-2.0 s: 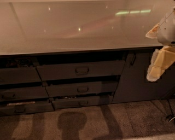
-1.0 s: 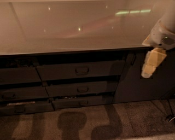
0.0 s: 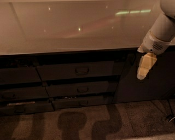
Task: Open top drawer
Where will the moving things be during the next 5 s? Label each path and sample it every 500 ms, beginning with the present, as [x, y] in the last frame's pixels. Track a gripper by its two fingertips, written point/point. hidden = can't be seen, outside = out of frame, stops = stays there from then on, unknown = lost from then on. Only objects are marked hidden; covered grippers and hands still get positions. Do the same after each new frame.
robot gripper with yellow fingers: [138, 50]/[140, 78] [138, 56]/[145, 92] [140, 59]/[147, 98] [135, 58]/[152, 95] [134, 57]/[153, 94] [133, 56]/[153, 93] [133, 54]/[153, 92] [131, 56]/[150, 90] [129, 57]/[147, 88] [125, 60]/[143, 87] [116, 65]/[136, 90]

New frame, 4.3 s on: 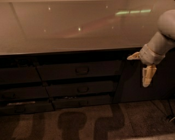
robot gripper with yellow fingers: [127, 59]/[145, 86] [119, 63]/[139, 89] [111, 68]/[132, 92] [106, 72]/[129, 96] [107, 76]/[133, 102] [109, 75]/[132, 103] [110, 73]/[129, 103] [110, 71]/[126, 103] [112, 71]/[128, 101] [115, 70]/[129, 97] [115, 70]/[129, 96]

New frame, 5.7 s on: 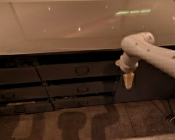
robot gripper with yellow fingers: [115, 63]/[129, 88] [116, 59]/[128, 83] [116, 59]/[130, 83] [114, 59]/[128, 81] [103, 60]/[118, 81] [103, 61]/[117, 81] [104, 63]/[113, 78] [105, 64]/[112, 76] [105, 65]/[110, 74] [106, 66]/[109, 72] [106, 66]/[110, 72]

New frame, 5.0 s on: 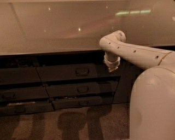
dark gray drawer: [81, 69] [82, 70] [82, 71] [82, 71] [82, 72] [82, 72] [82, 73] stops
robot gripper with yellow fingers: [106, 66]/[110, 72] [106, 66]/[109, 71] [106, 66]/[110, 70] [107, 67]/[110, 71] [107, 67]/[110, 71] [108, 67]/[111, 72] [109, 68]/[112, 72] [109, 68]/[112, 72] [113, 72]/[115, 75] [116, 78]/[118, 80] [115, 81]/[118, 83]

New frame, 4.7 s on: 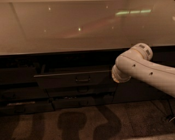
robot gripper with yellow fingers: [115, 81]/[118, 83] [115, 81]/[118, 83] [115, 81]/[118, 83] [114, 80]/[117, 83] [113, 77]/[116, 83] [111, 73]/[118, 86] [109, 69]/[121, 90] [108, 64]/[124, 92] [110, 59]/[125, 86] [111, 61]/[126, 87] [112, 63]/[126, 87]

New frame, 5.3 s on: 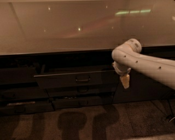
dark gray drawer: [82, 74] [82, 74] [82, 74] [82, 74] [82, 74] [82, 74] [82, 74] [82, 75] [82, 75] [82, 77] [83, 80]
robot gripper with yellow fingers: [112, 64]/[126, 88] [112, 66]/[126, 90] [112, 68]/[125, 92] [112, 68]/[120, 86] [112, 68]/[117, 81] [112, 68]/[117, 81] [112, 68]/[117, 81] [112, 69]/[118, 81] [112, 70]/[117, 81] [112, 72]/[117, 80] [115, 75]/[118, 80]

